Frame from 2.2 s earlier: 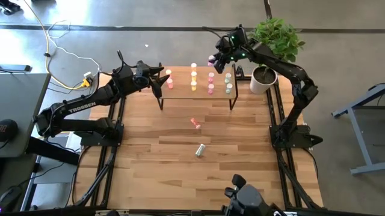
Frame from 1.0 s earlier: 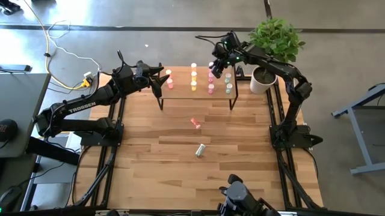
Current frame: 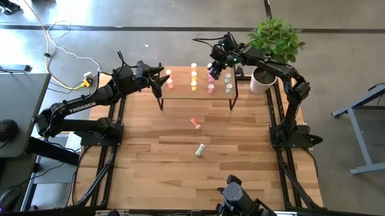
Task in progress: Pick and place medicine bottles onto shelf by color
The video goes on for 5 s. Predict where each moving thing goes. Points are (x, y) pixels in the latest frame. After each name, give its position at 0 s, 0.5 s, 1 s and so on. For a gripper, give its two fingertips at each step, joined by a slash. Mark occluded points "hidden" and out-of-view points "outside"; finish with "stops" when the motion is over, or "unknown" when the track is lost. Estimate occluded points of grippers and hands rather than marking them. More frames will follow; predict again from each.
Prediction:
robot's left gripper: (164, 68)/(169, 75) (164, 68)/(169, 75) (164, 70)/(169, 77) (164, 73)/(169, 80) (164, 74)/(169, 82) (163, 78)/(168, 85) (161, 82)/(166, 90) stops
robot's right gripper: (209, 69)/(210, 67) (209, 70)/(211, 66) (209, 66)/(211, 62) (211, 67)/(214, 63) (207, 92)/(211, 90) (206, 117)/(211, 115) (203, 140)/(209, 139) (198, 152)/(205, 151) (197, 154)/(204, 155) (195, 153)/(202, 154) (199, 153)/(203, 154)

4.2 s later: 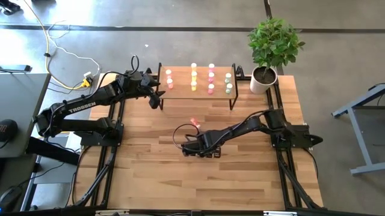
pale green medicine bottle: hidden hidden hidden hidden hidden (178, 116) (176, 102) (176, 98) stops
robot's left gripper: (160, 84)/(165, 92) (160, 85)/(165, 92) (161, 85)/(165, 92) (162, 87)/(166, 95) (165, 93)/(167, 101) (168, 101)/(168, 108) (173, 103)/(170, 111) (176, 98)/(173, 107) (177, 98)/(175, 107) (177, 101)/(175, 105) (177, 101)/(176, 105)
robot's right gripper: (195, 153)/(202, 154) (197, 153)/(204, 154) (199, 153)/(203, 154) (194, 152)/(197, 152) (187, 138)/(189, 137) (178, 124)/(180, 123) (176, 110)/(178, 108) (176, 106)/(178, 103) stops

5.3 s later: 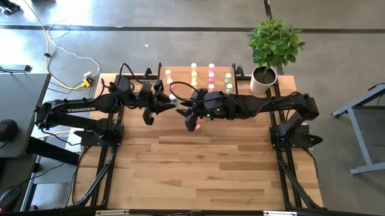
pale green medicine bottle: (174, 100) (175, 100) (178, 102) (184, 104) (185, 103) (185, 103) (185, 104) (185, 104) (185, 104) (187, 101) (197, 91)
robot's left gripper: (177, 102)/(176, 105) (178, 103)/(177, 106) (179, 103)/(179, 107) (184, 105)/(185, 109) (185, 104)/(186, 108) (185, 104)/(186, 107) (185, 105)/(185, 108) (185, 105)/(185, 108) (185, 105)/(185, 109) (184, 102)/(185, 110) (183, 98)/(185, 107)
robot's right gripper: (177, 110)/(180, 104) (189, 105)/(192, 98) (190, 99)/(192, 91) (186, 105)/(186, 97) (182, 107)/(182, 99) (181, 107)/(182, 100) (183, 108)/(183, 101) (183, 107)/(183, 101) (183, 106)/(183, 102) (184, 105)/(184, 101) (193, 92)/(194, 88)

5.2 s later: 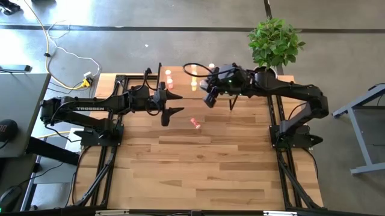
pale green medicine bottle: (203, 86) (228, 70) (240, 61) (230, 61) (226, 63) (227, 65) (227, 68) stops
robot's left gripper: (183, 98)/(184, 108) (181, 91)/(184, 101) (178, 83)/(182, 92) (176, 80)/(181, 89) (174, 78)/(179, 86) stops
robot's right gripper: (200, 86)/(202, 83) (222, 70)/(225, 66) (238, 61)/(241, 57) (228, 61)/(231, 58) (224, 63)/(226, 60) (225, 67)/(227, 64) stops

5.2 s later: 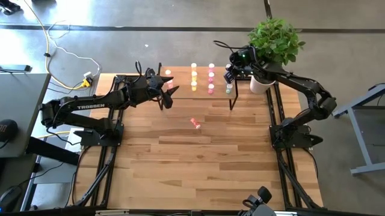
robot's left gripper: (174, 78)/(179, 86) (174, 79)/(179, 87) (174, 79)/(179, 87) (175, 79)/(179, 87) (174, 79)/(179, 87) (174, 79)/(179, 87) (175, 80)/(180, 88) (177, 89)/(180, 98) (169, 94)/(171, 103) (159, 97)/(160, 107) (157, 97)/(159, 107)
robot's right gripper: (226, 69)/(229, 66) (226, 69)/(229, 66) (225, 68)/(228, 66) (225, 70)/(228, 67) (225, 69)/(228, 66) (225, 67)/(229, 64) (226, 65)/(230, 62) (218, 76)/(221, 73) (209, 102)/(212, 98) (208, 119)/(212, 116) (204, 130)/(209, 126)

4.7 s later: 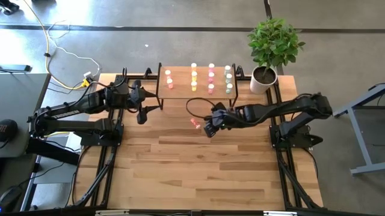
coral red medicine bottle: (196, 123) (196, 123) (196, 123) (196, 123) (196, 123) (196, 123) (196, 123) (194, 124) (184, 131) (175, 127) (171, 128)
robot's left gripper: (157, 97)/(159, 106) (157, 97)/(159, 107) (157, 98)/(158, 107) (157, 98)/(158, 107) (156, 97)/(158, 107) (156, 96)/(158, 106) (156, 95)/(158, 105) (155, 95)/(158, 104) (156, 102)/(157, 111) (154, 109)/(155, 117) (156, 119)/(159, 122)
robot's right gripper: (207, 123)/(211, 120) (204, 131)/(210, 127) (200, 131)/(206, 127) (199, 131)/(204, 127) (197, 132)/(202, 127) (196, 129)/(200, 124) (195, 128)/(199, 123) (196, 127)/(198, 125) (186, 136)/(187, 133) (177, 130)/(177, 126) (174, 129)/(173, 125)

